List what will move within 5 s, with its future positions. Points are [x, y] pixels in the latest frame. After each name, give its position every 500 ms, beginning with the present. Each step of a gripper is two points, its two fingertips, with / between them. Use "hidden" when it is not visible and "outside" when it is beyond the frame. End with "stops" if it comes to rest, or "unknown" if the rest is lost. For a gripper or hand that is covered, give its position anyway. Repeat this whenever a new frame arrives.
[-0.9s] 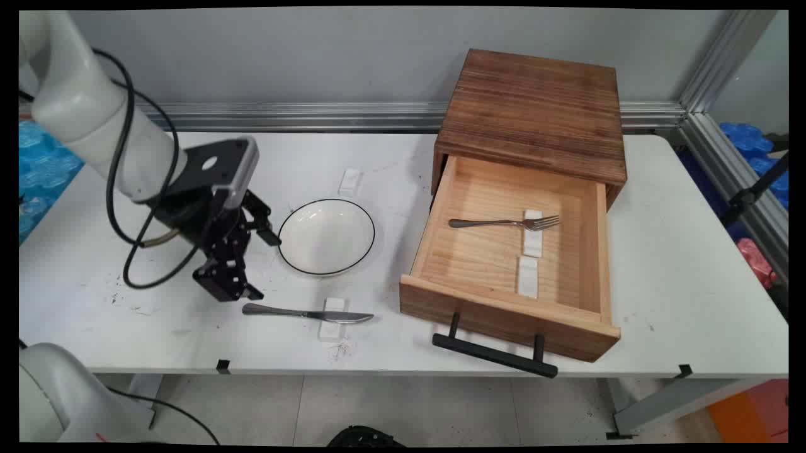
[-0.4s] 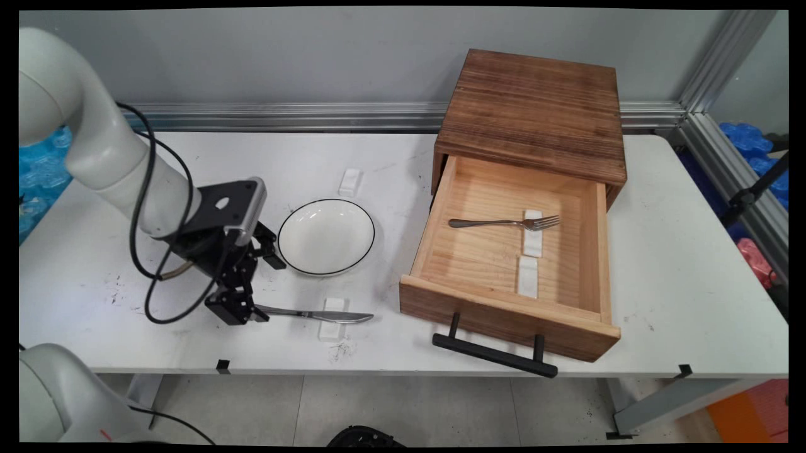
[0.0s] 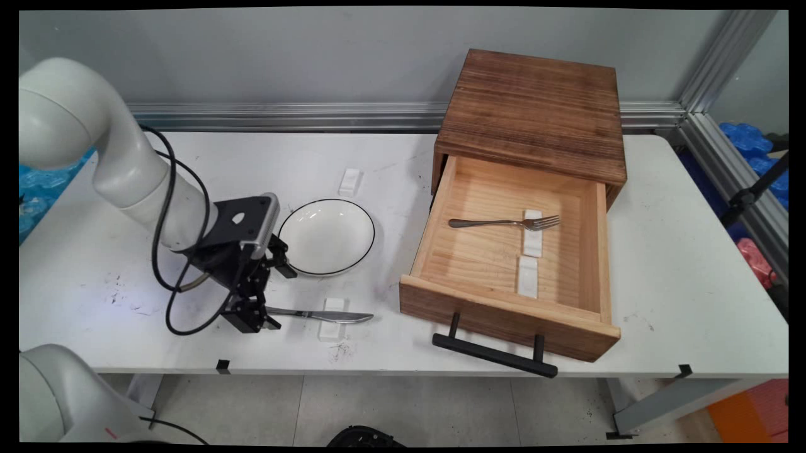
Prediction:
metal table knife: [309, 313] [309, 313] [309, 316] [293, 298] [277, 280] [283, 253] [331, 208] [408, 208] [484, 208] [522, 226] [528, 250]
robot gripper: [278, 327]/[295, 276] [289, 334]/[305, 285] [301, 320]/[305, 311] [284, 302]/[288, 293] [266, 285]/[271, 276] [268, 259]/[273, 250] [310, 215]/[314, 206] [389, 216]/[391, 206] [468, 216]/[469, 205] [509, 234]/[508, 223] [516, 259]/[515, 247]

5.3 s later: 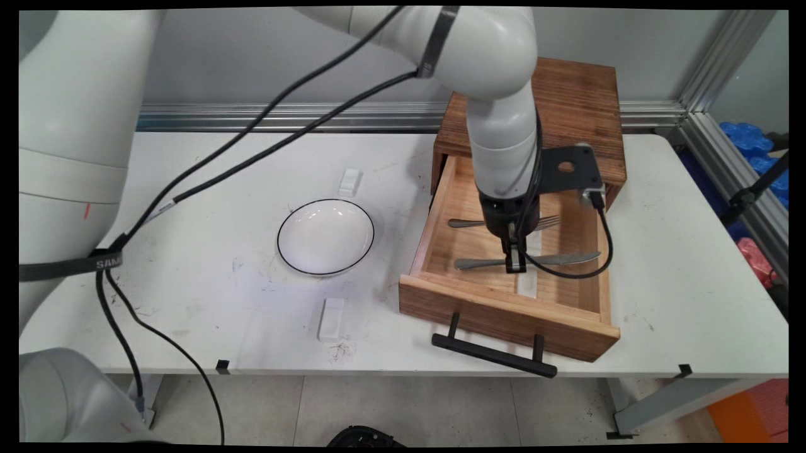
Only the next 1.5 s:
metal table knife: [528, 260] [517, 265] [507, 266] [502, 269]
robot gripper: [516, 269]/[515, 257] [507, 273]/[506, 261] [497, 273]/[497, 261] [494, 274]/[494, 263]

